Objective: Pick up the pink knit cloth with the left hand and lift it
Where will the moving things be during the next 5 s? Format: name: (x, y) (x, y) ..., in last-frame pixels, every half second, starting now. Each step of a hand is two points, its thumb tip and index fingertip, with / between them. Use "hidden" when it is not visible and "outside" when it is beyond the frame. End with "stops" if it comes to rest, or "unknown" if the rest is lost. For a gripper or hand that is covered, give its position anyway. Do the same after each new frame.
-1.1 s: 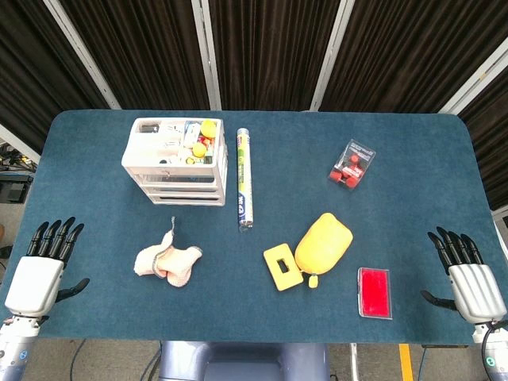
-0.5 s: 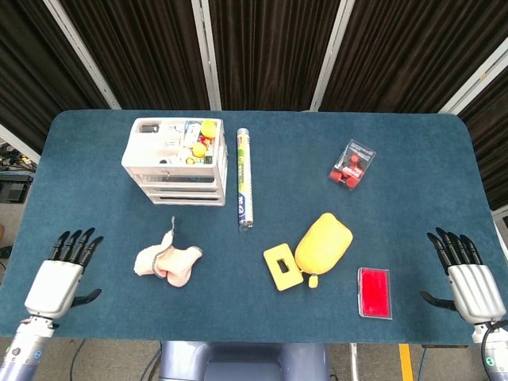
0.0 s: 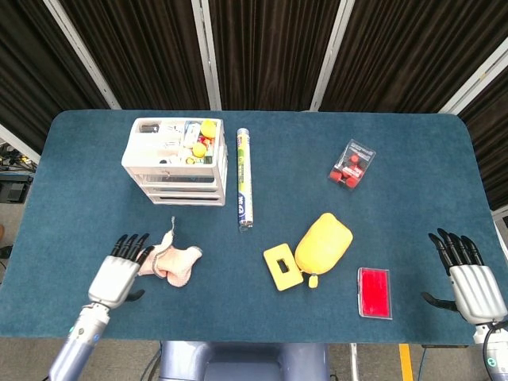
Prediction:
pink knit cloth: (169, 261) (172, 265) (171, 257) (165, 235) (158, 229) (161, 221) (163, 217) (164, 215) (166, 215) (167, 216) (169, 219)
left robot hand: (144, 291)/(152, 247) (160, 274)/(165, 248) (165, 253)/(168, 240) (160, 235)/(163, 224) (154, 229)/(155, 217) (156, 221)/(157, 208) (158, 216)/(160, 204) (160, 214)/(161, 201) (161, 215)/(164, 201) (164, 216)/(166, 203) (169, 217)/(172, 197)

